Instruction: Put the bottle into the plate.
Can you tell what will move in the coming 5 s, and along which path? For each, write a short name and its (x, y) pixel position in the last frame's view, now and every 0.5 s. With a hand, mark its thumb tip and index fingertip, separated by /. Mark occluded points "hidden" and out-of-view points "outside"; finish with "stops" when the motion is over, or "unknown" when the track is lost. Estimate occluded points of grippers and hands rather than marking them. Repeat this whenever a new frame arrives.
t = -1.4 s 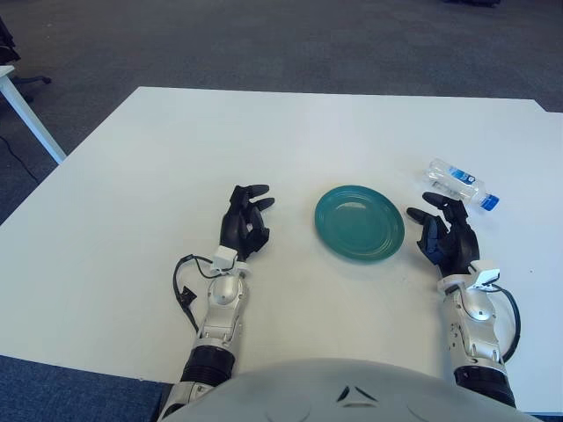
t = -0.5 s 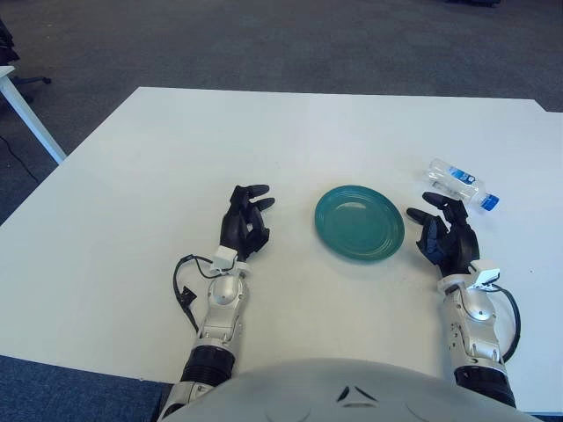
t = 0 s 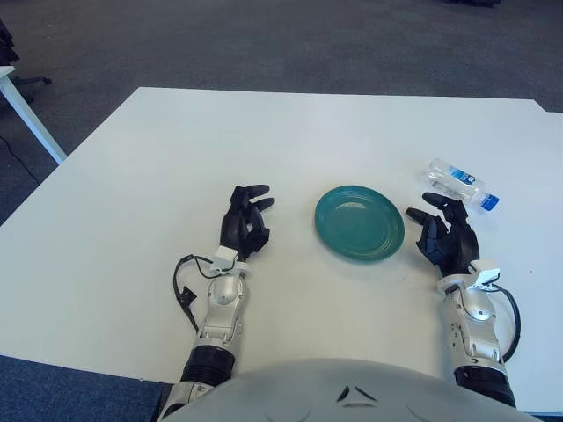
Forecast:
right robot hand: (431, 217)/(423, 195) (432, 207)/(435, 177) (432, 198)/(447, 159) (438, 181)/(464, 135) (443, 167)/(466, 120) (453, 161)/(473, 119) (456, 159)/(474, 119) (455, 161)/(472, 123) (452, 167)/(468, 129) (449, 174)/(463, 136) (446, 179)/(458, 142)

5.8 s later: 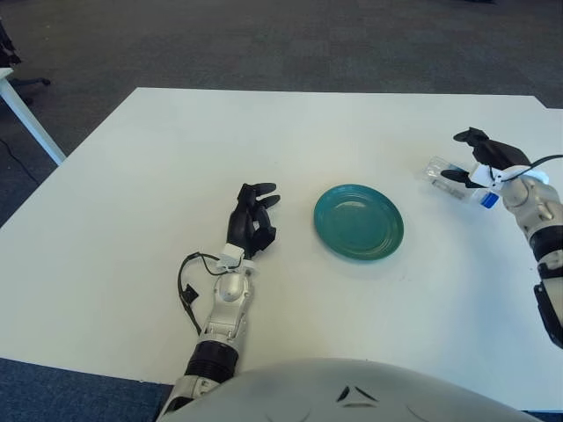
left robot hand: (261, 207)/(275, 186) (263, 205)/(277, 186) (266, 204)/(280, 185) (269, 204)/(283, 184) (268, 207)/(283, 186) (267, 211)/(283, 189) (266, 214)/(282, 192) (265, 217)/(280, 195) (262, 221)/(278, 197) (258, 225)/(275, 201) (255, 229)/(273, 205)
right robot hand: (441, 172)/(454, 137) (440, 149)/(453, 114) (434, 152)/(447, 119) (429, 156)/(440, 124) (425, 160)/(437, 128) (422, 164)/(434, 133) (420, 169)/(432, 138) (418, 175)/(431, 145) (416, 178)/(430, 149) stops

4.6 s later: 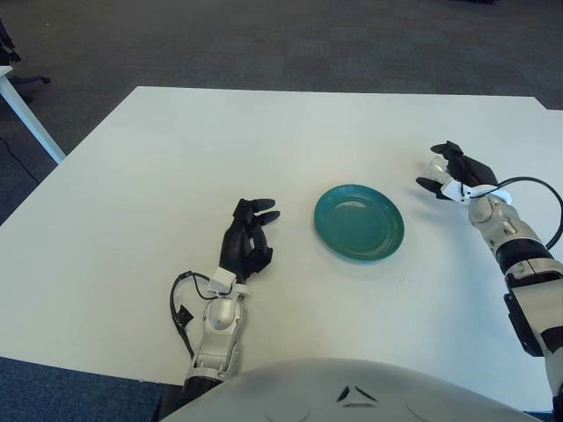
clear plastic bottle with blue cap: (458, 182) (458, 183) (460, 184) (471, 190) (474, 191) (475, 190) (476, 190) (475, 189) (475, 186) (476, 173) (477, 155)
left robot hand: (257, 226)/(274, 202) (255, 230)/(272, 205) (254, 232)/(270, 208) (250, 234)/(268, 210) (245, 234)/(265, 208) (241, 233)/(262, 204) (236, 232)/(258, 200) stops
right robot hand: (417, 179)/(431, 149) (417, 182)/(431, 150) (418, 185)/(432, 152) (428, 190)/(445, 165) (432, 190)/(448, 168) (435, 189)/(449, 166) (438, 187)/(450, 165) (437, 188)/(449, 164) (436, 188)/(447, 163) (434, 180)/(444, 153) (432, 167)/(440, 137)

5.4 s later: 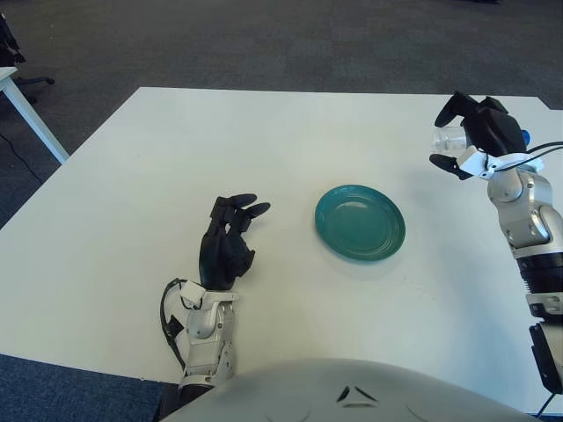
clear plastic bottle with blue cap: (478, 140) (440, 146) (408, 152) (380, 164) (369, 176) (365, 187) (367, 195) (369, 201) (369, 208) (368, 214) (364, 221)
right robot hand: (430, 157)/(436, 125) (397, 168)/(399, 136) (372, 178)/(371, 146) (352, 191)/(345, 161) (345, 206)/(336, 177) (343, 221)/(331, 191) (347, 232)/(331, 202) (349, 240)/(333, 210) (349, 247)/(333, 217) (347, 252)/(331, 220) (339, 254)/(327, 213)

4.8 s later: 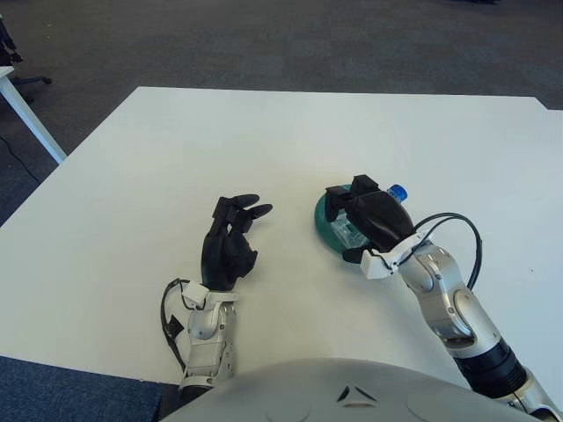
left robot hand: (236, 229)/(259, 197) (236, 229)/(259, 197) (236, 229)/(259, 197) (236, 229)/(259, 197) (236, 227)/(259, 195) (234, 221)/(257, 189) (228, 216)/(251, 184) (215, 215)/(240, 182) (202, 215)/(228, 181) (194, 216)/(222, 182) (188, 218)/(217, 184)
right robot hand: (343, 255)/(330, 221) (333, 251)/(322, 202) (336, 249)/(320, 190) (344, 242)/(325, 178) (372, 195)/(363, 133) (421, 161)/(412, 120) (449, 166)/(440, 142) (443, 180)/(435, 161) (429, 193)/(421, 178) (420, 198)/(416, 182) (414, 203)/(411, 185)

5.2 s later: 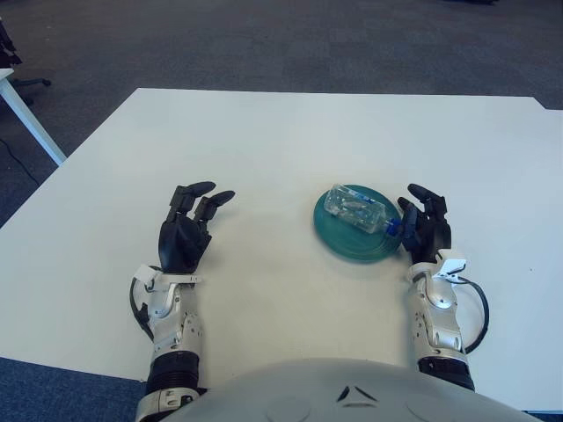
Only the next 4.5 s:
left robot hand: (186, 219)/(215, 185) (220, 220)/(243, 193) (254, 221)/(271, 201) (269, 222)/(286, 204) (275, 221)/(291, 202) (275, 218)/(290, 198) (269, 214)/(285, 192) (266, 211)/(281, 189) stops
right robot hand: (411, 205)/(408, 186) (405, 210)/(404, 192) (400, 215)/(399, 198) (405, 218)/(406, 201) (411, 219)/(412, 203) (416, 218)/(418, 204) (421, 218)/(423, 203) (424, 219)/(424, 204) (426, 221)/(426, 206) (428, 222)/(427, 206)

